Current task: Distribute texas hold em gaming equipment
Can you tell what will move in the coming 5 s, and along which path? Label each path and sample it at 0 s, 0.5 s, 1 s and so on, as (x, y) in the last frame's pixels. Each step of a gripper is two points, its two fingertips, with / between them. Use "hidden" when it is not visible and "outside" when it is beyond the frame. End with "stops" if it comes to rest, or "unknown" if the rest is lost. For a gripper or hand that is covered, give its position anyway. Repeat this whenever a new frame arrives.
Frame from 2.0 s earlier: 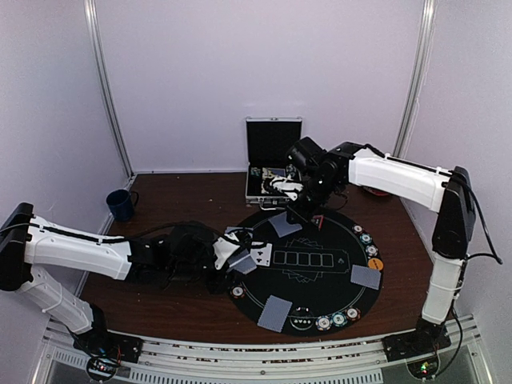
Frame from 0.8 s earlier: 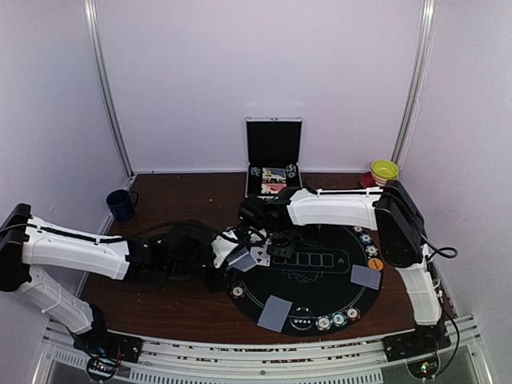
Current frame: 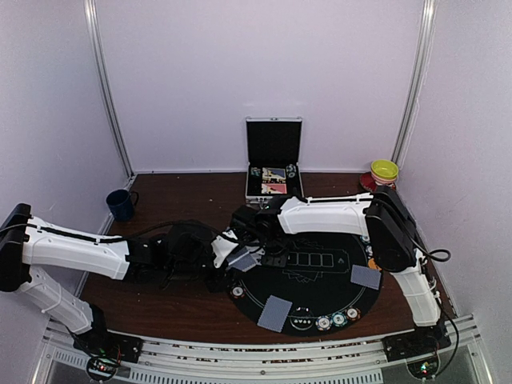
right gripper: (273, 255)/(276, 258) (271, 256)/(278, 261) (272, 234)/(289, 240) (267, 222)/(278, 232) (250, 241)/(255, 250) (239, 249)/(242, 261) (238, 250)/(240, 258) (245, 251)/(246, 254) (253, 245)/(254, 248) (253, 246)/(254, 250) (251, 250)/(253, 255)

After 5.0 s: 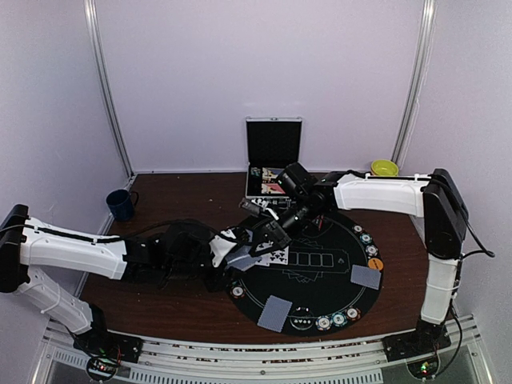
red diamonds card: (246, 258) (268, 224) (315, 217) (308, 236) (300, 252) (299, 253) stops
right gripper: (251, 250)/(253, 255) (277, 221)/(280, 224) (319, 213)/(322, 216) (307, 232)/(311, 236) (298, 248)/(303, 252) (297, 247)/(306, 251) (297, 245)/(310, 250) (297, 242)/(314, 249) (301, 234)/(317, 240) (305, 226)/(320, 230) (308, 220)/(322, 223)

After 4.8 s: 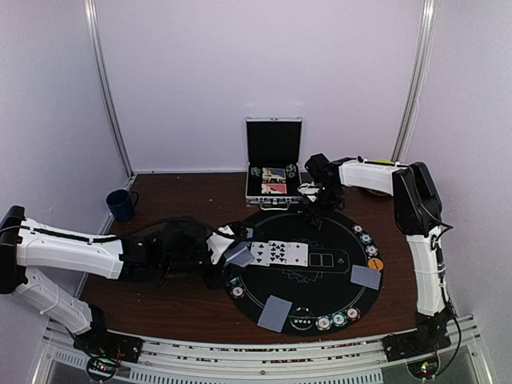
red and black triangular marker: (317, 221) (317, 221) (317, 221) (318, 223) (279, 237) hidden hidden hidden hidden hidden hidden
right gripper: (308, 220)/(322, 223) (309, 221)/(322, 223) (310, 221)/(322, 223) (311, 222)/(322, 224) (274, 236)/(285, 238) (258, 243)/(270, 245) (250, 248)/(262, 250) (242, 253)/(254, 255) (241, 254)/(253, 255) stops

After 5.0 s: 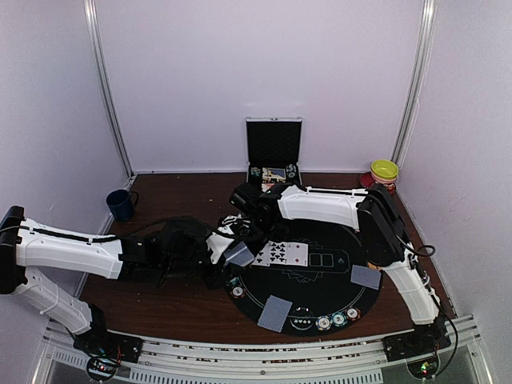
deck of blue-backed cards: (238, 255) (238, 255) (238, 255) (238, 255) (238, 255) (238, 255) (239, 256) (239, 257) (239, 256) (237, 252) (228, 246)
left gripper: (241, 244)/(234, 266) (241, 244)/(234, 266) (241, 244)/(234, 266) (241, 244)/(234, 266) (241, 244)/(234, 266) (241, 244)/(234, 266) (241, 244)/(235, 267) (241, 245)/(235, 268) (242, 245)/(235, 267) (240, 241)/(234, 264) (230, 235)/(226, 258)
right gripper: (238, 252)/(254, 254) (248, 230)/(265, 235) (251, 230)/(263, 239) (254, 231)/(261, 242) (243, 239)/(247, 250) (237, 243)/(240, 254) (241, 244)/(243, 252) (248, 240)/(251, 245) (253, 229)/(258, 236) (243, 226)/(251, 233) (233, 228)/(244, 235)

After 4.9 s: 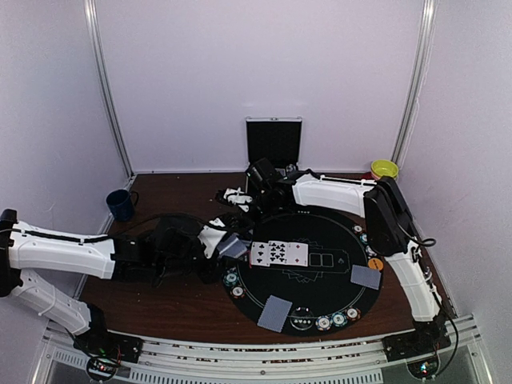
deck of blue-backed cards: (231, 246) (209, 244) (189, 243) (184, 242) stops
left gripper: (234, 235)/(229, 258) (210, 233)/(210, 256) (188, 233)/(192, 255) (183, 232)/(188, 254) stops
right gripper: (234, 227)/(245, 234) (230, 234)/(242, 240) (224, 240)/(238, 246) (220, 245)/(234, 249) (216, 250)/(230, 251) (215, 252)/(229, 254) (214, 254)/(227, 257) (214, 251)/(227, 254) (214, 247)/(227, 250) (214, 244)/(227, 248) (214, 243)/(226, 247)

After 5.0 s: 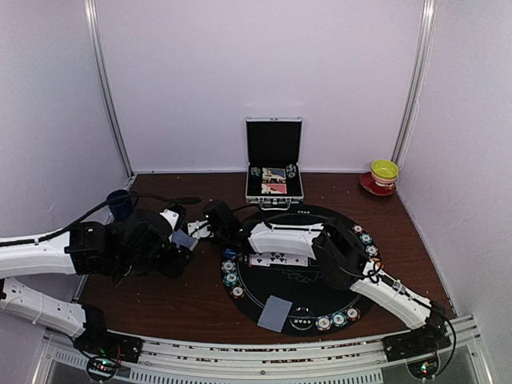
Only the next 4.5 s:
right gripper: (214, 242)/(226, 247) (208, 242)/(220, 246) (202, 242)/(214, 246) (194, 230)/(206, 238) (191, 235)/(202, 248) (191, 239)/(198, 254) (191, 239)/(197, 252) (191, 238)/(197, 252) (194, 238)/(201, 251) (197, 237)/(204, 249)

